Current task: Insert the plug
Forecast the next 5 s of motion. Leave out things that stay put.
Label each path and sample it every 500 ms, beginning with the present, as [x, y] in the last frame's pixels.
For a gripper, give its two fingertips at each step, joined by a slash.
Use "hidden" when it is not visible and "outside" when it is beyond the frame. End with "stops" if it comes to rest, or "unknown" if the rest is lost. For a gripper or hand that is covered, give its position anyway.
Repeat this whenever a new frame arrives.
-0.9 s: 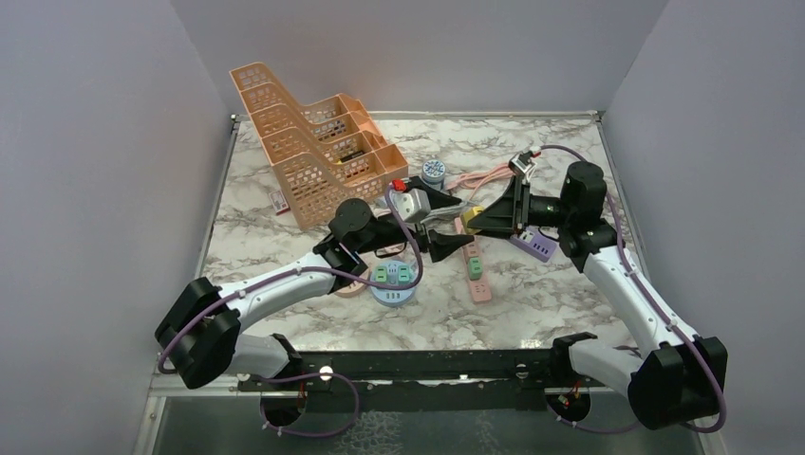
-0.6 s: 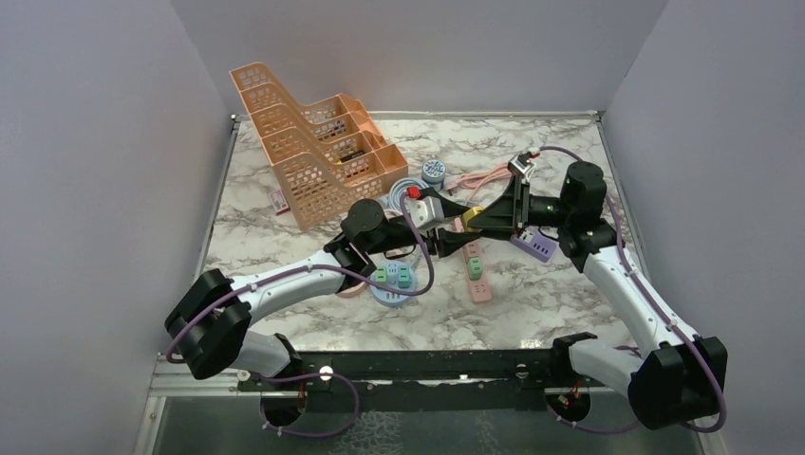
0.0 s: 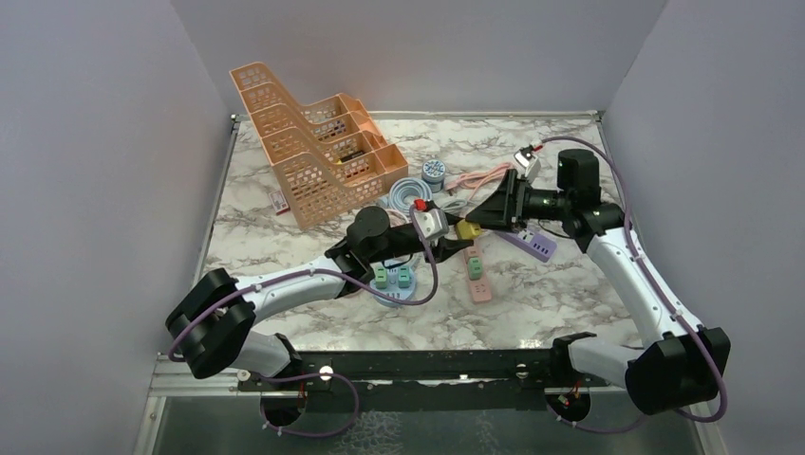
yellow plug: [468, 230] [463, 244] [463, 243] [482, 241] hidden hidden hidden hidden hidden hidden [479, 285]
robot's left gripper: [468, 222]/[473, 239] [461, 237]/[466, 254] [462, 236]/[467, 255] [407, 220]/[432, 244] [361, 212]/[394, 221] [357, 216]/[390, 223] [356, 215]/[389, 223] [353, 215]/[387, 222] [335, 196]/[378, 207] [325, 201]/[368, 209] [323, 222]/[364, 226]
robot's right gripper: [467, 217]/[476, 224] [463, 240]/[474, 244] [460, 248]/[465, 249] [480, 256]/[489, 257] [480, 279]/[490, 278] [481, 290]/[491, 288] [479, 288]/[489, 287] [478, 288]/[489, 288] [477, 291]/[487, 290] [476, 293]/[487, 292] [464, 271]/[489, 271]

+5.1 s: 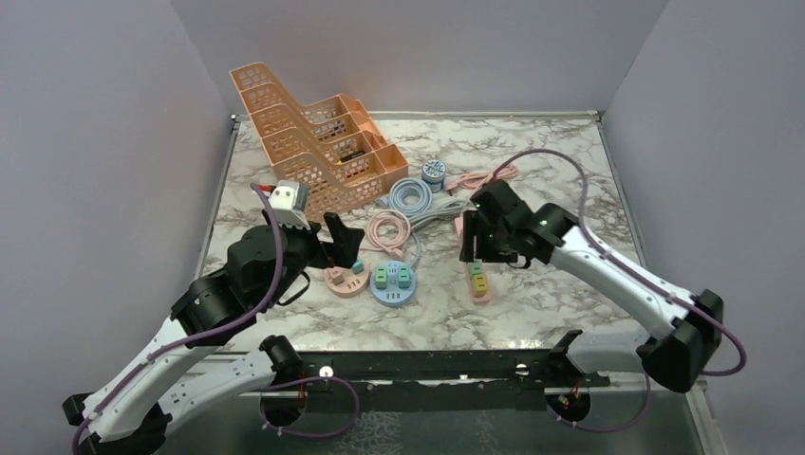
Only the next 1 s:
robot's left gripper: [323, 225]/[363, 230] [265, 221]/[307, 224] [231, 229]/[277, 229]
robot's right gripper: [463, 257]/[489, 257] [511, 229]/[544, 232] [560, 218]/[598, 224]

